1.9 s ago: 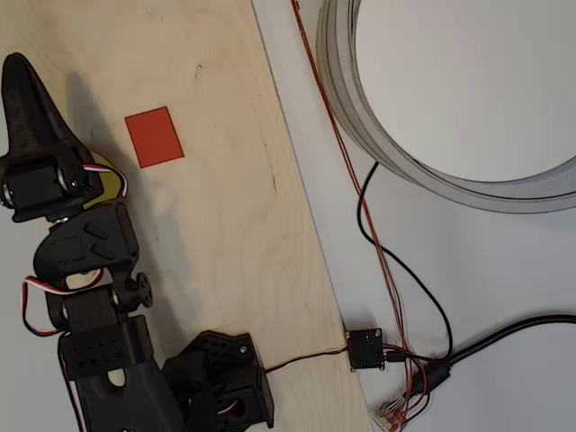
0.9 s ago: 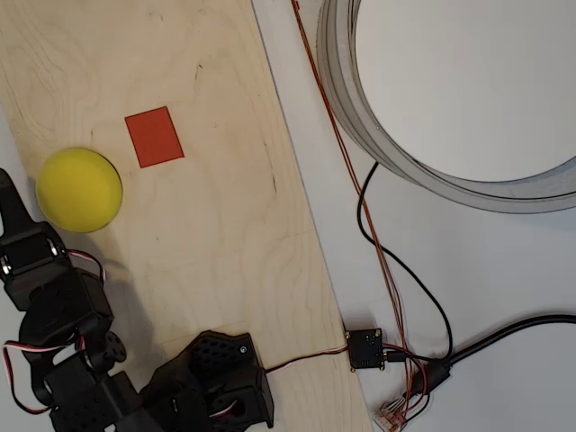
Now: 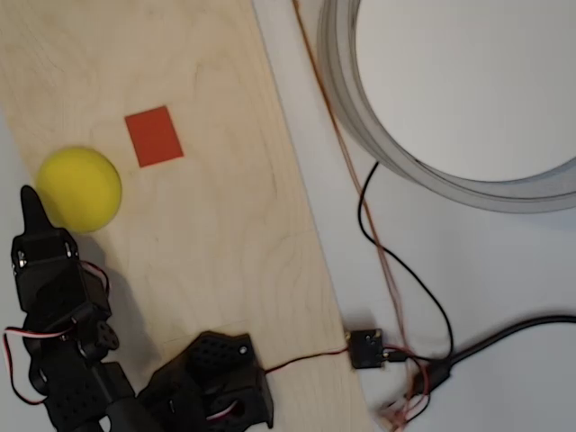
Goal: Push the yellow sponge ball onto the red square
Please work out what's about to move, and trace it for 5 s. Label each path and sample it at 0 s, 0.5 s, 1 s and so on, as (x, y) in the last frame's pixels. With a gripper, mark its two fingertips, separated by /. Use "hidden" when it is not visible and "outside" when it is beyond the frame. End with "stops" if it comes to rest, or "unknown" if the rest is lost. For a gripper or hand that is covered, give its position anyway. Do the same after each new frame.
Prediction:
yellow sponge ball: (78, 189) (79, 188) (85, 183) (98, 172) (112, 160) (121, 150) (138, 139) (154, 133) (155, 133) (157, 132) (154, 125)
gripper: (30, 211)/(29, 191) (41, 206)/(40, 185) (40, 194)/(40, 172) (59, 174)/(59, 155) (72, 156)/(73, 138) (85, 139)/(87, 121) (100, 131)/(103, 113) (117, 124)/(121, 107) (118, 124)/(121, 108) (118, 119)/(122, 103) (102, 122)/(106, 106)

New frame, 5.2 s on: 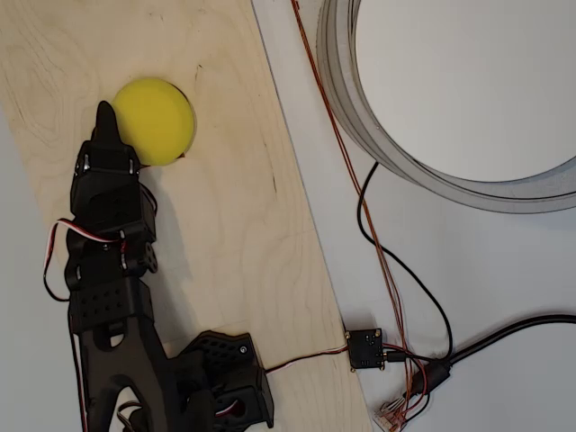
gripper: (100, 120)/(105, 104) (131, 101)/(132, 86) (162, 66)/(162, 51) (166, 59)/(168, 44) (169, 68)/(174, 53) (164, 74)/(168, 59) (151, 57)/(148, 42) (121, 49)/(118, 35) (120, 45)/(117, 31) (112, 38)/(109, 24) (116, 38)/(115, 22)

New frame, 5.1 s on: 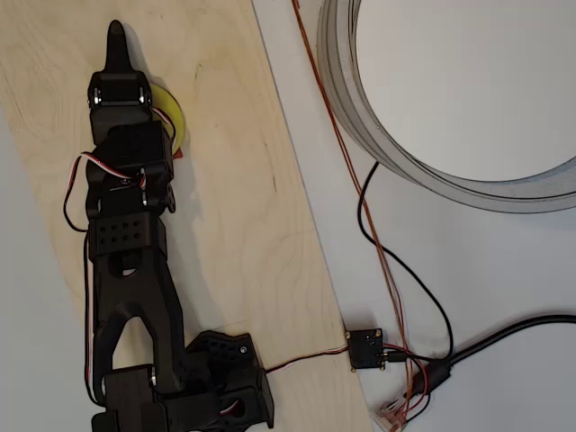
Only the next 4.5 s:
yellow sponge ball: (141, 126) (148, 131) stops
gripper: (117, 40)/(116, 24) (124, 52)/(125, 36) (127, 66)/(128, 50) (103, 41)/(100, 23) (52, 30)/(41, 16) (24, 48)/(4, 42) (19, 82)/outside (31, 90)/(30, 90) (18, 94)/outside (27, 95)/(26, 96)

